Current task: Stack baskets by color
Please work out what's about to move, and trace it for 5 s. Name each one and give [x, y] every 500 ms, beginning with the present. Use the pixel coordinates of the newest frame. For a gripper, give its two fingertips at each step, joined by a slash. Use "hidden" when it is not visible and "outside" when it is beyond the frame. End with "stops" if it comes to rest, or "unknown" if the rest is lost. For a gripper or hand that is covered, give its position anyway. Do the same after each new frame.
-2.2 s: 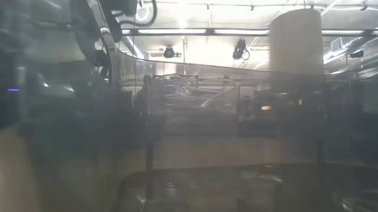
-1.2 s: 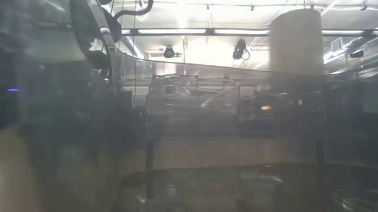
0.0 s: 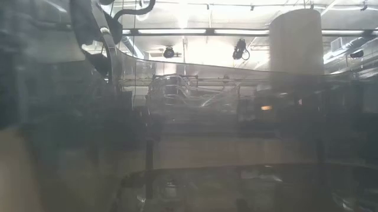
black perforated basket: [83, 131] [83, 131] [83, 131] [83, 131] [83, 131] [83, 131] [83, 131] [83, 131] [74, 119] [54, 101] [42, 97]
robot's left gripper: [50, 116]/[26, 112] [68, 112]/[45, 107] [105, 96]/[85, 91] [123, 93]/[108, 88] [129, 93]/[119, 89] [124, 105]/[110, 103] [120, 126]/[106, 128] [104, 134]/[98, 135] [75, 95]/[74, 95] outside outside

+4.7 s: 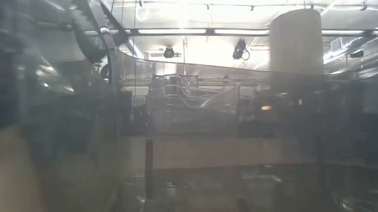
smoky gray plastic bin: [198, 141] [198, 141] [198, 141] [198, 141] [198, 141] [198, 141] [198, 141] [198, 141] [198, 141] [198, 141] [205, 123]
black perforated basket: [44, 94] [40, 98] [36, 102] [32, 106] [32, 110] [31, 114] [31, 117] stops
robot's left gripper: outside outside outside outside outside [14, 106]/outside [48, 33]/[32, 28] outside outside outside outside
robot's right gripper: outside outside outside outside outside outside outside outside outside outside/[226, 4] [257, 45]/[230, 76]

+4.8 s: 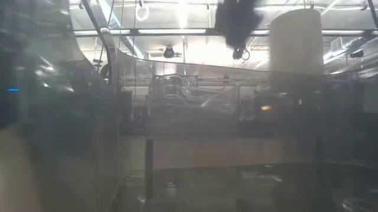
smoky gray plastic bin: [198, 141] [215, 95] [232, 48] [256, 24] [291, 32] [326, 40] [353, 60] [362, 93] [356, 102] stops
smoky gray plastic bin: hidden hidden hidden [341, 119] [341, 119] [341, 119] [347, 119] [357, 118] stops
robot's right gripper: [247, 2]/[233, 44] [241, 105]/[217, 112] [221, 124]/[215, 124] outside outside [290, 35]/[290, 35] [293, 64]/[293, 64] [311, 93]/[300, 94] [293, 63]/[267, 66] outside outside

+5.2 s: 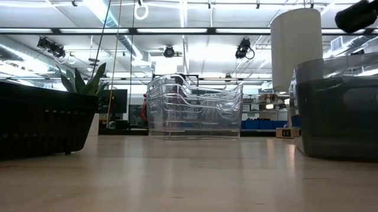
smoky gray plastic bin: hidden hidden hidden hidden hidden [348, 13] [350, 36] [351, 56] [352, 72] [354, 83] [354, 87]
robot's right gripper: outside outside outside outside outside [303, 20]/[303, 20] [286, 55]/[286, 55] [282, 69]/[282, 69] [288, 79]/[284, 80] [304, 67]/[284, 75] [270, 10]/[257, 22]

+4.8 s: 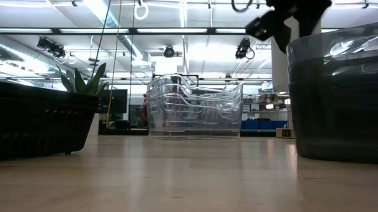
robot's left gripper: outside outside outside [128, 12]/[128, 12] [111, 29]/[111, 29] [108, 45]/[108, 45] [106, 51]/[105, 49] stops
robot's right gripper: [304, 48]/[286, 57] outside outside outside/[292, 2] [309, 16]/[308, 16] [316, 5]/[316, 5] [304, 15]/[304, 16] stops

